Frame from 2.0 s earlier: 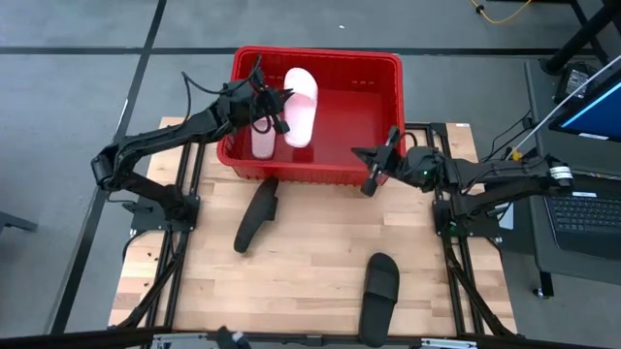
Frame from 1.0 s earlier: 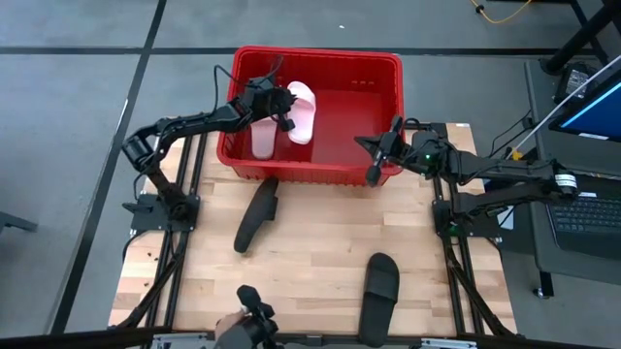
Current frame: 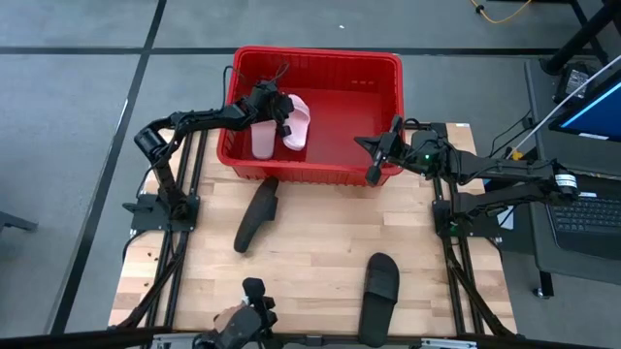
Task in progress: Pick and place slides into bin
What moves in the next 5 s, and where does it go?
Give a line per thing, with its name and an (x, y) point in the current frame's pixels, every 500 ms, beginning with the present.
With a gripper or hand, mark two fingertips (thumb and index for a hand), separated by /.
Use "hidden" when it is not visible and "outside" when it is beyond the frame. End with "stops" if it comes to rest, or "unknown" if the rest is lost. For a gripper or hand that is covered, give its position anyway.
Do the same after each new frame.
human hand: (243, 306)/(257, 303) (241, 305)/(256, 303) (239, 305)/(255, 302) (236, 304)/(252, 302) (234, 305)/(251, 302) (234, 306)/(250, 303) (233, 307)/(249, 304) (227, 310)/(243, 308) (217, 319)/(235, 316) outside outside
robot's left gripper: (293, 107)/(293, 107) (292, 108)/(292, 108) (287, 112)/(287, 112) (285, 114)/(285, 114) (283, 112)/(283, 113) (281, 115)/(282, 117) (281, 114)/(283, 120) (278, 113)/(281, 121) (276, 104)/(279, 112) (277, 104)/(278, 105) (273, 137)/(273, 137)

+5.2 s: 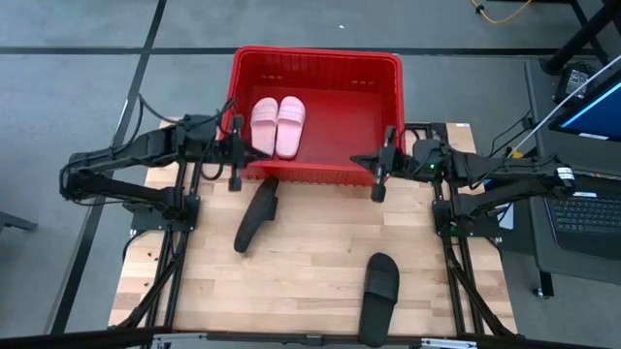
robot's left gripper: (270, 155)/(270, 156) (267, 193)/(267, 193) (256, 225)/(256, 225) (267, 241)/(267, 244) (269, 236)/(270, 247) (270, 230)/(273, 246) (270, 228)/(274, 242) (277, 244)/(280, 257) (256, 240)/(264, 252) (243, 244)/(253, 254) (235, 239)/(250, 250)
robot's right gripper: (350, 160)/(350, 159) (341, 183)/(341, 183) (338, 213)/(338, 212) (339, 219)/(339, 218) stops

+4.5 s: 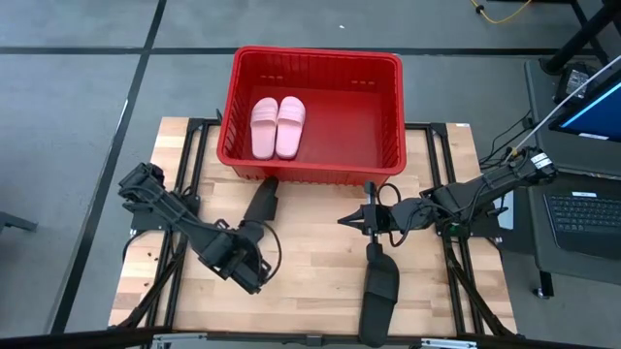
black slide: (256, 214) (256, 214) (256, 214) (256, 214) (256, 214) (256, 214) (256, 214) (256, 214) (257, 214) (259, 215) (264, 227)
robot's left gripper: (243, 244)/(253, 254) (235, 239)/(250, 250) (240, 239)/(254, 249) (242, 228)/(257, 239) (239, 233)/(252, 244) (238, 235)/(252, 245) (239, 237)/(251, 245) (239, 237)/(250, 245) (243, 239)/(251, 245) (247, 240)/(250, 243) (247, 249)/(250, 251)

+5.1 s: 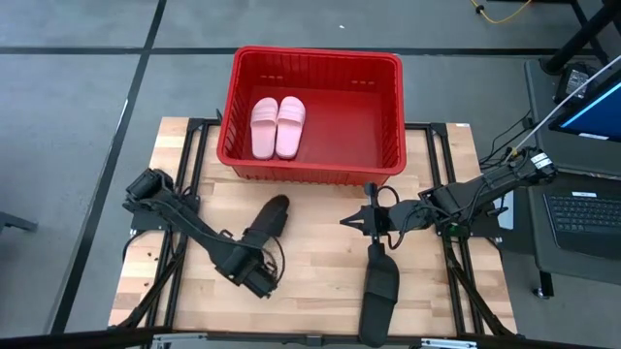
black slide: (265, 231) (280, 250) (277, 248) stops
robot's left gripper: (249, 252)/(251, 253) (258, 249)/(258, 249) (258, 248)/(259, 249) (254, 245)/(263, 252) (254, 250)/(263, 259) (254, 252)/(264, 262) (252, 267)/(260, 276) (256, 274)/(262, 282) (254, 272)/(261, 279) (250, 268)/(258, 275) (255, 264)/(261, 269)

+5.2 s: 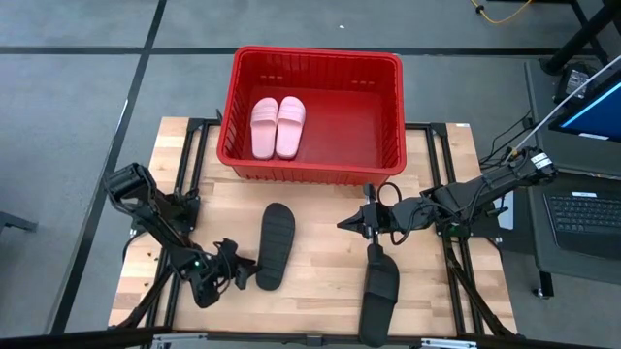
black slide: (276, 246) (276, 247) (280, 247) (284, 245) (285, 233) (285, 221) (277, 221) (268, 220) (259, 222) (253, 225) (251, 227)
robot's left gripper: (256, 262)/(261, 267) (259, 262)/(262, 268) (265, 261)/(268, 268) (270, 263)/(271, 266) (283, 267)/(283, 270) (275, 244)/(276, 249) (272, 241)/(271, 247) (269, 243)/(266, 250) (260, 246)/(256, 253) stops
robot's right gripper: (338, 227)/(338, 226) (338, 227)/(337, 226) (336, 226)/(336, 225) (336, 226)/(336, 225) (336, 226)/(336, 225) (339, 238)/(338, 237) (337, 235)/(337, 235) (332, 214)/(332, 212) (306, 207)/(310, 190) (277, 214)/(281, 196) (272, 220)/(275, 202)

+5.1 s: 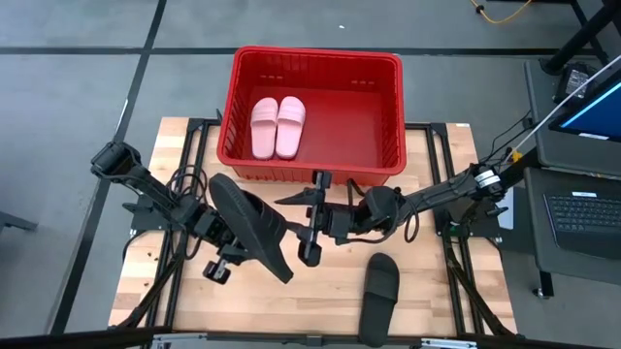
black slide: (251, 227) (252, 227) (252, 219) (256, 209) (265, 199) (273, 185) (295, 148) (308, 116) (314, 107) (322, 108) (330, 110)
robot's left gripper: (259, 247)/(256, 254) (261, 246)/(258, 252) (265, 238)/(262, 245) (273, 217)/(267, 237) (265, 201)/(265, 221) (252, 196)/(257, 213) (247, 193)/(254, 204) (244, 171)/(244, 172) (241, 157)/(242, 157) (240, 148)/(240, 148) (239, 148)/(239, 148)
robot's right gripper: (273, 221)/(275, 203) (274, 217)/(275, 212) (273, 207)/(273, 206) (276, 196)/(276, 194) (284, 192)/(284, 191) (291, 176)/(292, 175) (312, 145)/(313, 144) (323, 103)/(323, 102) (342, 73)/(342, 73) (339, 83)/(340, 83) (338, 96)/(339, 95)

